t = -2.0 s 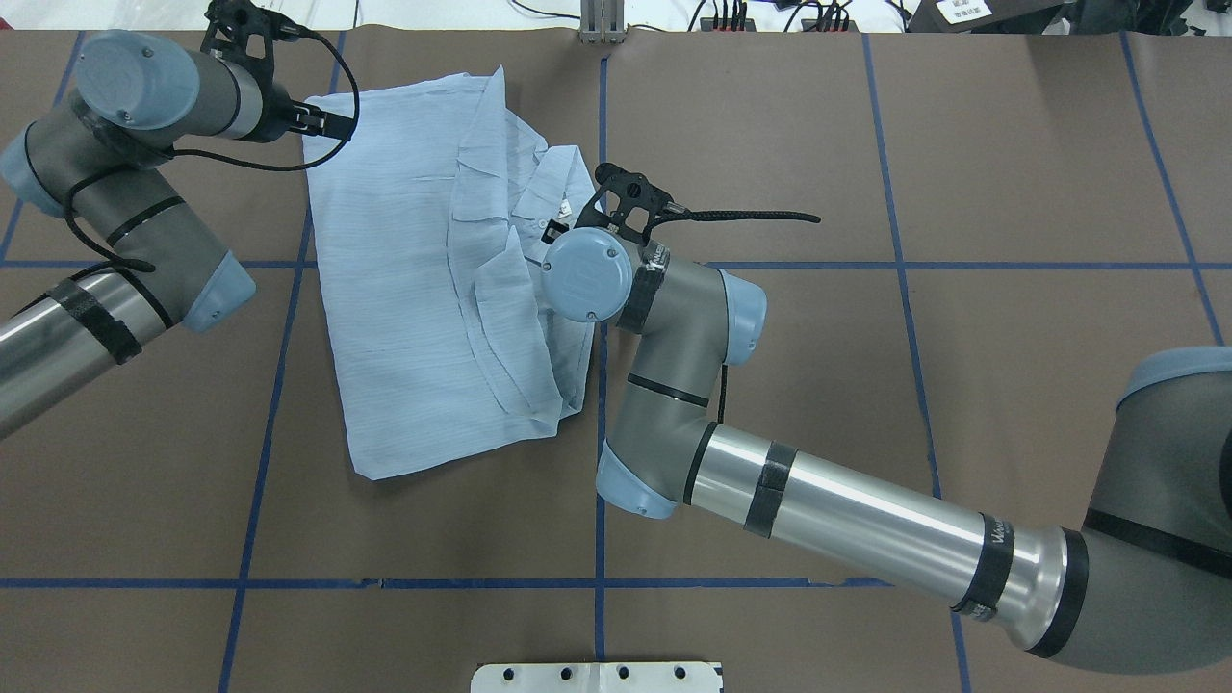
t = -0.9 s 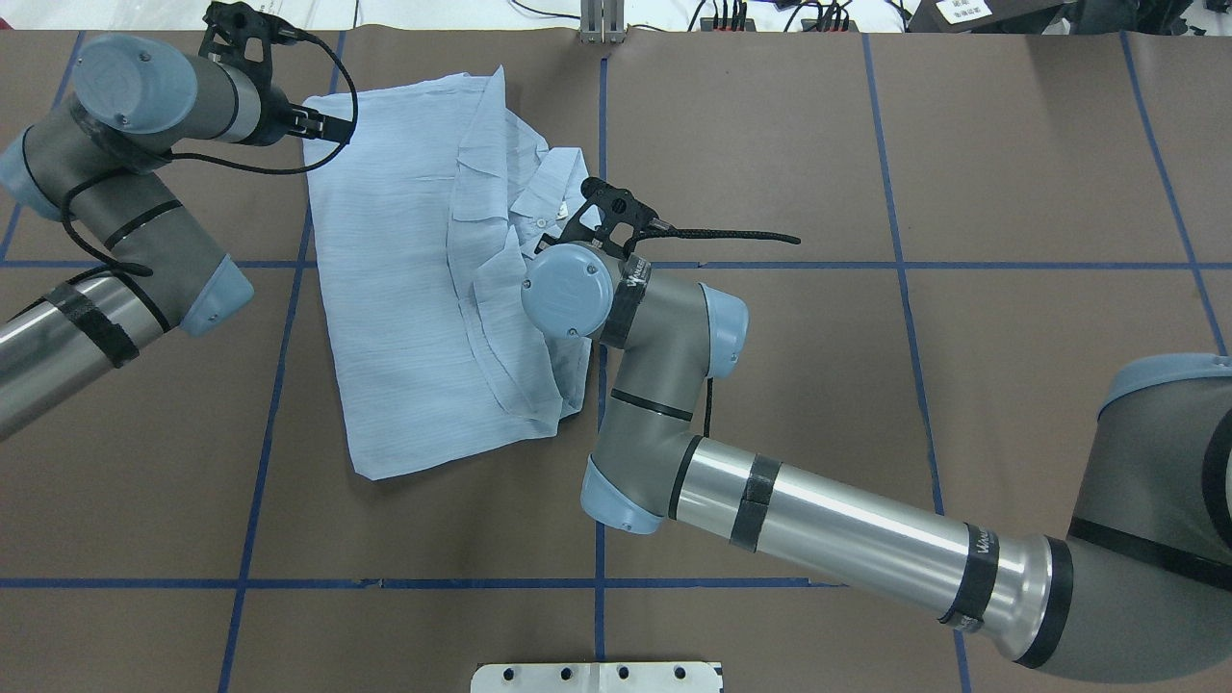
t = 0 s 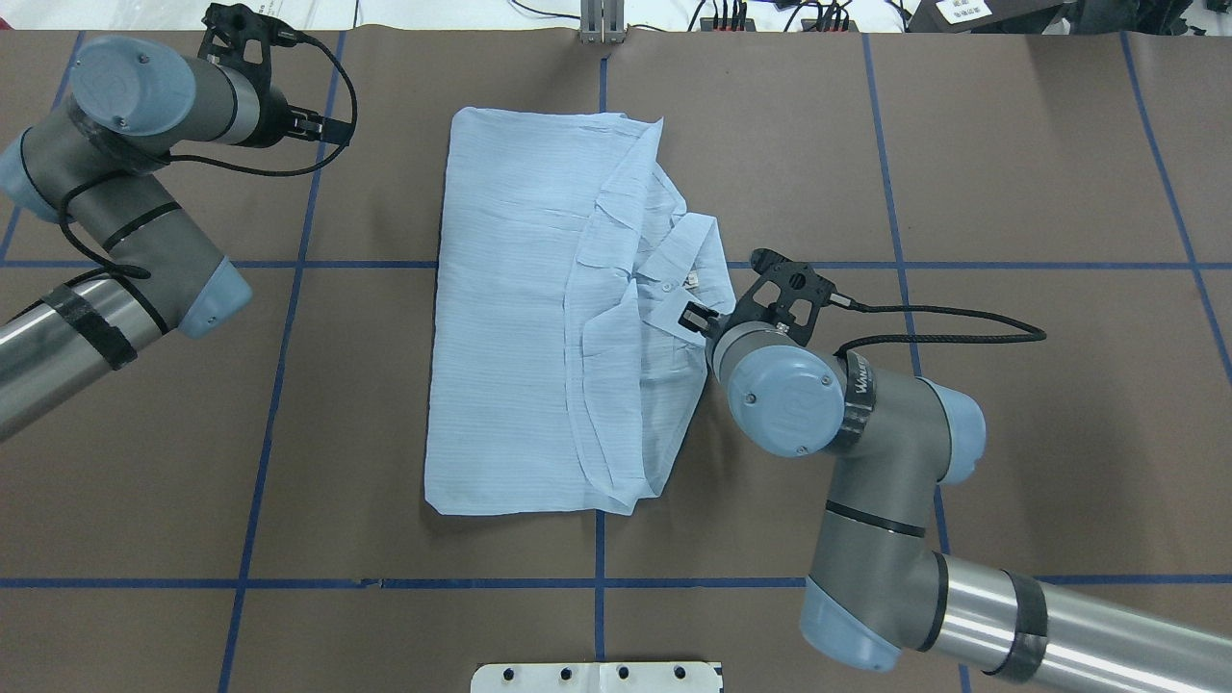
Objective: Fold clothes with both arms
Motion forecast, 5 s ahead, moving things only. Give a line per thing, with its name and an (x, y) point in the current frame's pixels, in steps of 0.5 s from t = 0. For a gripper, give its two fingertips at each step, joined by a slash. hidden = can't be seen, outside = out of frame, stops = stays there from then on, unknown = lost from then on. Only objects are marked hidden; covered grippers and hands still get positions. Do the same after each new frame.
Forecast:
light blue shirt: (562, 314) (586, 319) (591, 320) stops
robot's left gripper: (279, 117)/(344, 134) (281, 115)/(346, 133) (282, 115)/(347, 132) (272, 124)/(337, 142) (270, 127)/(335, 145) (273, 132)/(338, 150) (273, 132)/(338, 151) (274, 132)/(338, 150) (276, 136)/(340, 154) stops
robot's right gripper: (722, 324)/(724, 325) (747, 335)/(749, 335) (745, 316)/(774, 324) (693, 277)/(768, 284) (612, 298)/(680, 297) (588, 321)/(652, 316) (579, 327)/(642, 320) (589, 330)/(651, 323) (595, 332)/(657, 322) (609, 331)/(670, 318) (626, 321)/(687, 304)

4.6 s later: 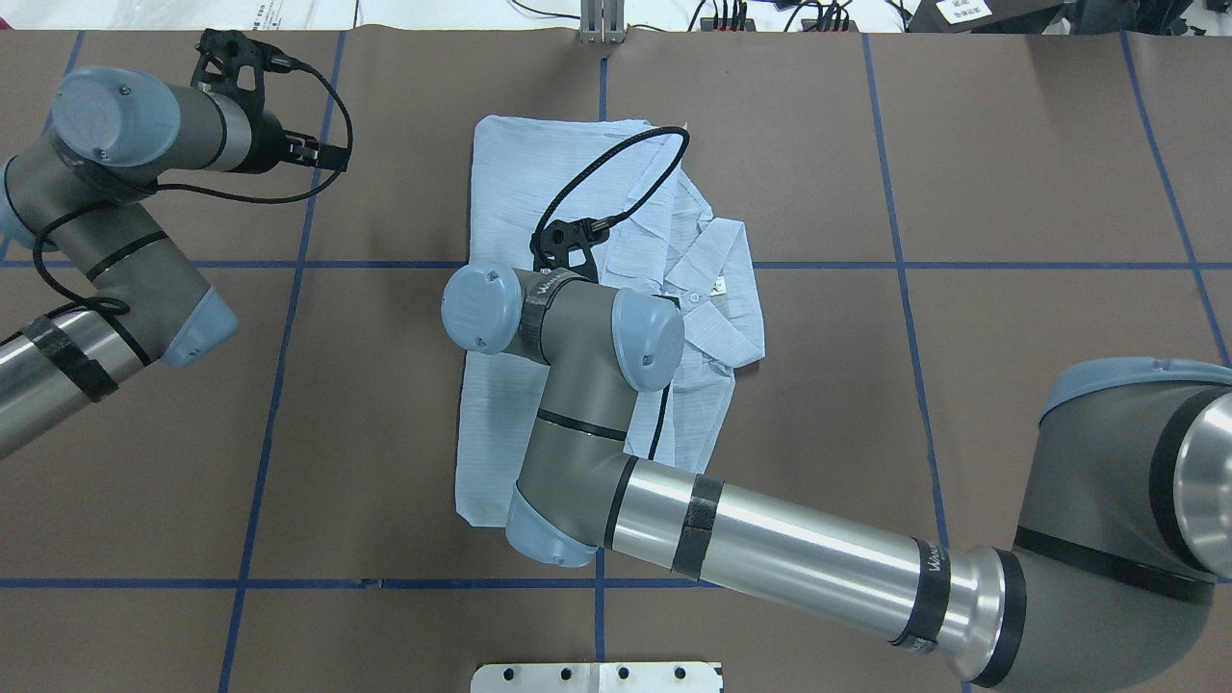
robot's left gripper: (278, 140)/(343, 158) (276, 143)/(340, 161) (276, 146)/(340, 164) (275, 147)/(338, 166) (284, 154)/(348, 169) (339, 262)/(404, 270) (418, 420)/(488, 418) (432, 474)/(501, 471) (440, 484)/(500, 482) (459, 497)/(495, 496) (477, 496)/(477, 496)
robot's right gripper: (610, 330)/(671, 317) (629, 321)/(690, 304) (713, 323)/(776, 300) (816, 322)/(883, 294) (770, 316)/(844, 295) (751, 341)/(827, 341) (749, 356)/(820, 366) (743, 360)/(814, 370) (741, 363)/(812, 373) (739, 368)/(810, 377) (736, 372)/(807, 381)

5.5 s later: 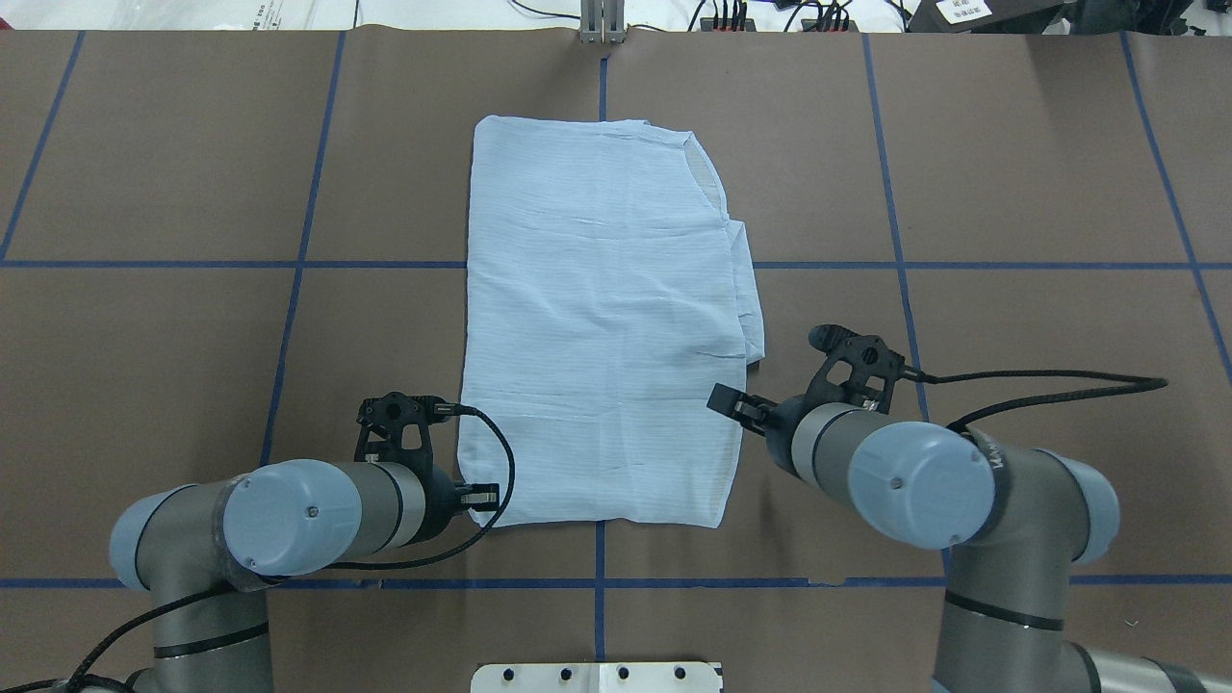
light blue shirt: (603, 323) (603, 323) (603, 323) (603, 323) (603, 323) (603, 323) (603, 323) (603, 323) (603, 323) (604, 323) (615, 399)
robot's left gripper: (477, 493)/(478, 493) (478, 493)/(479, 493) (478, 488)/(479, 488) (479, 487)/(479, 487) (479, 487)/(480, 487) (479, 487)/(480, 487) (480, 487)/(480, 487) (480, 487)/(480, 487) (481, 487)/(482, 487) (487, 492)/(488, 492) (462, 523)/(463, 523)
robot's right gripper: (723, 400)/(789, 428) (676, 470)/(731, 515) (654, 487)/(698, 529) (645, 486)/(687, 528) (648, 486)/(686, 525) (650, 484)/(685, 519) (646, 482)/(676, 514) (644, 482)/(666, 506) (654, 488)/(656, 490) (653, 473)/(654, 474) (692, 519)/(693, 520)

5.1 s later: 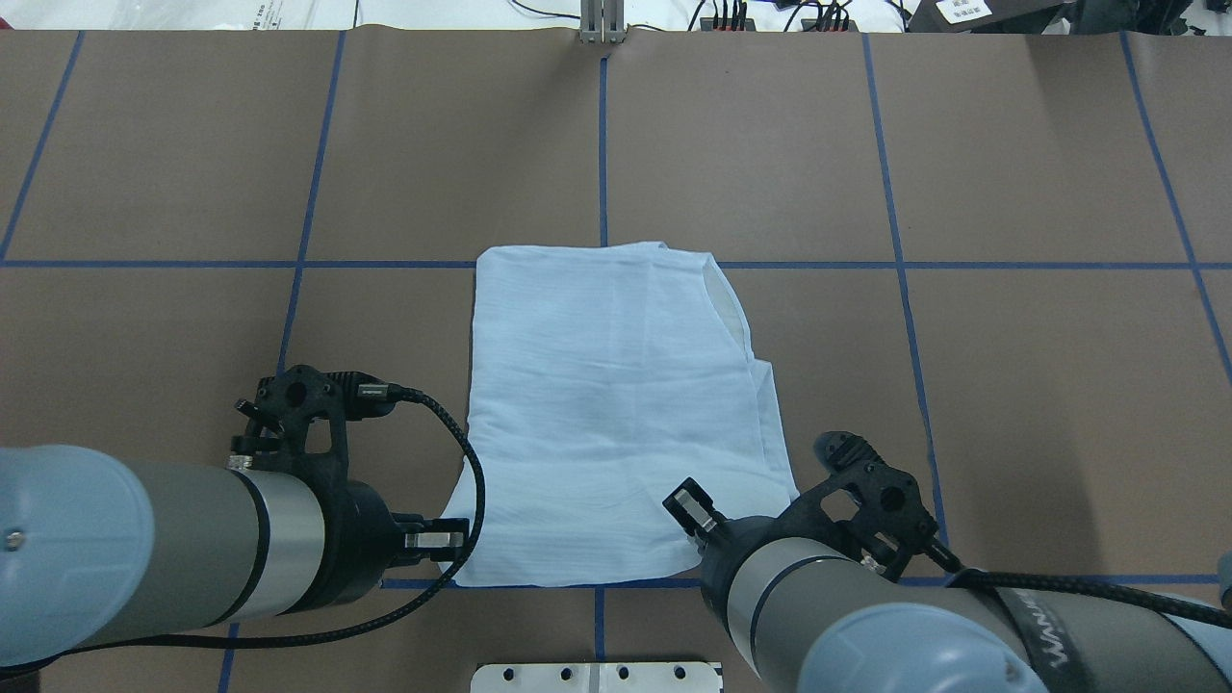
light blue shirt: (618, 420) (608, 410) (603, 401) (604, 394) (605, 387) (607, 380) stops
robot's left gripper: (456, 533)/(456, 533) (462, 495)/(463, 495) (461, 339)/(462, 339) (497, 267)/(498, 267) (501, 262)/(502, 262) (493, 260)/(512, 260) (460, 273)/(528, 279) (483, 281)/(549, 288) (477, 230)/(543, 232) (449, 187)/(516, 195) (407, 184)/(474, 198)
robot's right gripper: (699, 527)/(700, 528) (675, 476)/(676, 477) (648, 382)/(649, 383) (649, 321)/(650, 322) (655, 303)/(656, 304) (646, 288)/(666, 300) (661, 254)/(728, 283) (684, 257)/(754, 282) (681, 268)/(751, 292) (660, 276)/(728, 298) (628, 270)/(691, 285)

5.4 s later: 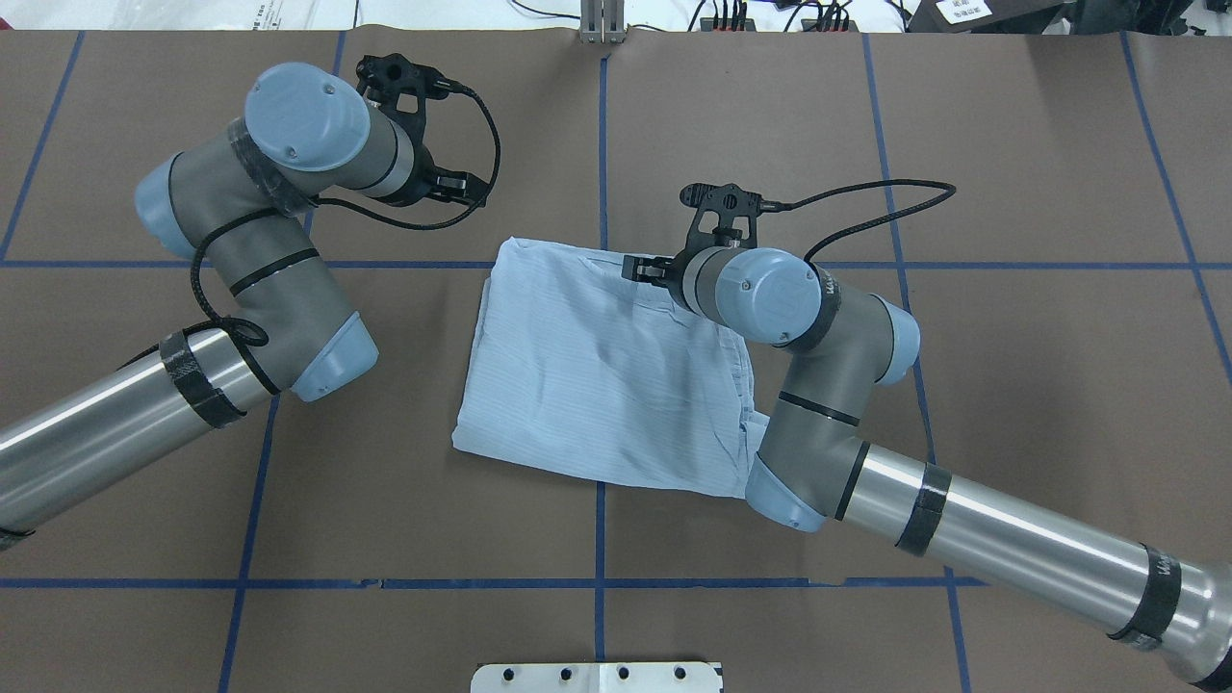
robot's right gripper: (637, 267)/(697, 276) (647, 270)/(699, 276) (657, 272)/(697, 276) (675, 269)/(675, 269) (705, 262)/(705, 262) (703, 258)/(705, 258) (672, 264)/(720, 273) (666, 283)/(711, 292) (666, 291)/(706, 299) (683, 292)/(684, 293) (717, 293)/(717, 293)

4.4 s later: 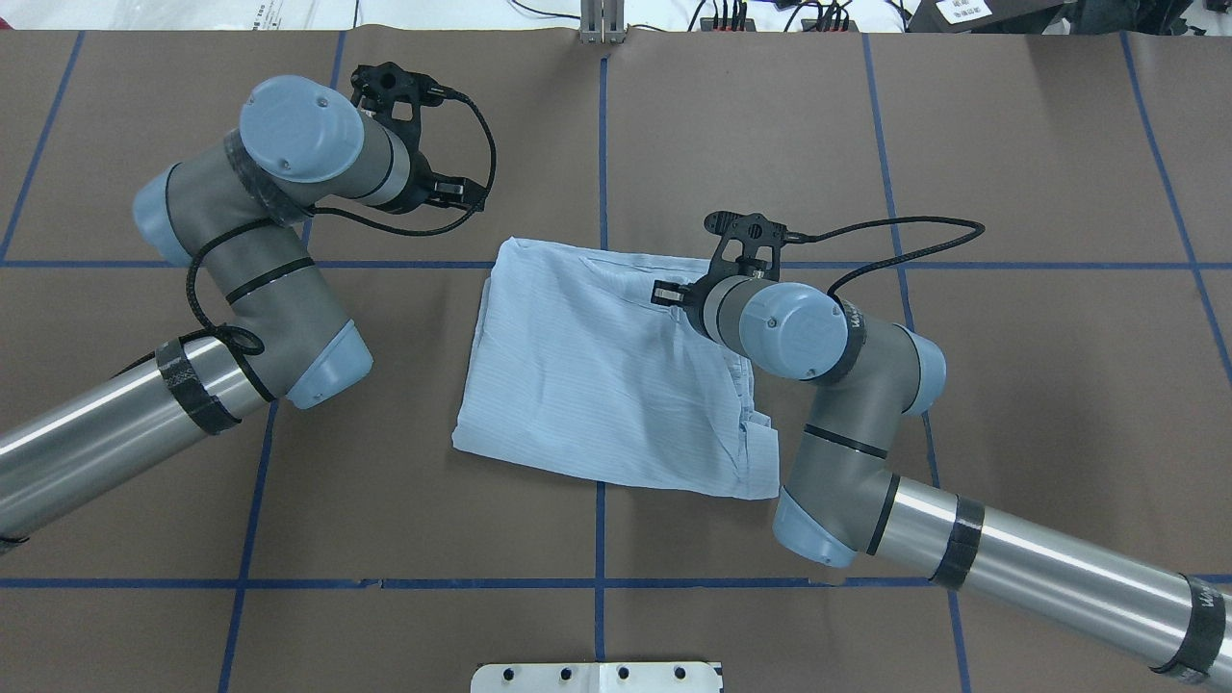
robot's left gripper: (403, 192)/(471, 204) (404, 192)/(471, 203) (404, 192)/(471, 203) (395, 195)/(463, 208) (294, 208)/(372, 232) (45, 167)/(124, 214) outside outside outside outside outside
robot's right gripper: (676, 292)/(689, 295) (712, 293)/(713, 293) (709, 292)/(730, 296) (711, 262)/(780, 274) (850, 210)/(933, 205) (1098, 188)/(1179, 167) outside outside outside stops

